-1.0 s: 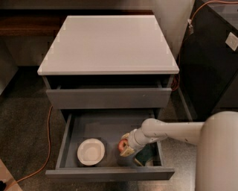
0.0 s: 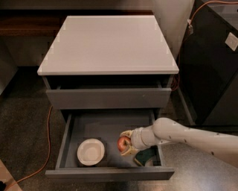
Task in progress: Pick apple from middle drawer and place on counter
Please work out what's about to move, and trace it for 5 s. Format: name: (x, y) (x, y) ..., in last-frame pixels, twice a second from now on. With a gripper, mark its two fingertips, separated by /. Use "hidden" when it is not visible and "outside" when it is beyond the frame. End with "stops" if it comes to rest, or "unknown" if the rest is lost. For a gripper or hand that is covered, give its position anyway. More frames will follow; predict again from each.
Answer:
red apple: (125, 144) (124, 141) (124, 137) (124, 133) (124, 130) (126, 112) (127, 97) (126, 77) (125, 75) (125, 66) (128, 58)
robot gripper: (120, 135)/(122, 154) (118, 132)/(121, 152) (117, 127)/(122, 149) (116, 124)/(122, 146) (116, 120)/(122, 143) (117, 102)/(123, 126) (118, 88)/(125, 111) (116, 70)/(124, 90) (117, 67)/(122, 86) (118, 60)/(121, 77) (121, 53)/(122, 67)

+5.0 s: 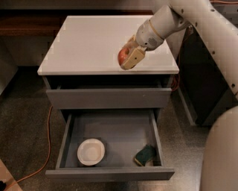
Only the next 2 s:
red apple: (128, 58) (131, 57) (134, 56) stops
robot gripper: (121, 53)/(122, 67) (124, 53)/(125, 65) (128, 52)/(128, 62) stops

